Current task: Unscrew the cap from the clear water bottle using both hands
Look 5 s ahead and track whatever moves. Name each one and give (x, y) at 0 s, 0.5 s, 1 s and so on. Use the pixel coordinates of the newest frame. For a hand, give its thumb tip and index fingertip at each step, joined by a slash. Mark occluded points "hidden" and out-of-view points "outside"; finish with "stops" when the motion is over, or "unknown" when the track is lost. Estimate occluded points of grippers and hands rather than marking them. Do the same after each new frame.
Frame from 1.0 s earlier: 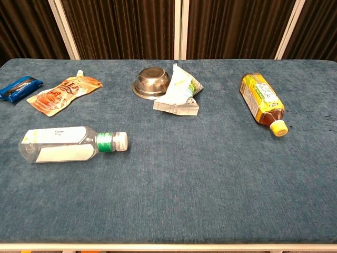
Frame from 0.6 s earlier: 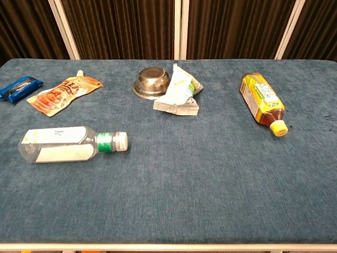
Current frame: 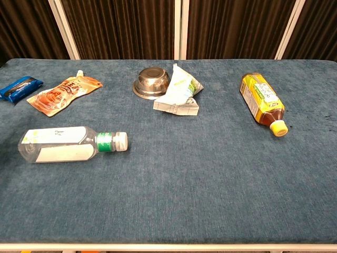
clear water bottle: (68, 144) (68, 144) (68, 145) (78, 135) (118, 95) (158, 66) (164, 59) (164, 59) (168, 57) (170, 61) (171, 64)
white bottle cap: (122, 141) (122, 141) (122, 141) (132, 123) (173, 63) (218, 18) (226, 8) (225, 9) (232, 8) (234, 13) (235, 17)
left robot hand: outside (37, 152)/(65, 106) (52, 162)/(70, 129) (65, 152)/(77, 122) (103, 120)/(113, 83) (140, 98)/(147, 53) (146, 92)/(152, 47) (146, 92)/(152, 47) (150, 91)/(156, 45) (151, 94)/(157, 48) (152, 97)/(159, 52)
right robot hand: outside outside outside outside outside (296, 8)/(281, 0) (274, 21)/(250, 0) (268, 23)/(243, 0) (259, 27)/(236, 0) (258, 27)/(235, 0) (256, 30)/(233, 0)

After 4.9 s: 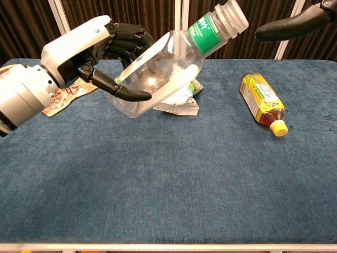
clear water bottle: (171, 64) (172, 65) (172, 64) (173, 65) (174, 62) (175, 59) (176, 59) (174, 61) (159, 77) (109, 124) (105, 125)
white bottle cap: (234, 17) (238, 16) (239, 17) (242, 15) (243, 10) (245, 6) (246, 5) (244, 5) hidden (280, 53) (256, 101)
left robot hand: (152, 96)/(158, 52) (152, 97)/(159, 51) (153, 97)/(160, 51) (154, 97)/(160, 51) (154, 96)/(161, 50) (155, 94)/(162, 48) (155, 95)/(163, 48) (154, 96)/(161, 50) (139, 105)/(146, 62) (94, 140)/(105, 109) (88, 138)/(105, 111)
right robot hand: (255, 35)/(232, 0) (258, 18)/(236, 0) (261, 32)/(237, 0) (258, 33)/(236, 0) (256, 28)/(236, 0) (255, 23)/(237, 0) (252, 20)/(238, 0) (249, 18)/(237, 0) (267, 5)/(255, 0) (287, 64)/(271, 40) (263, 109)/(249, 91)

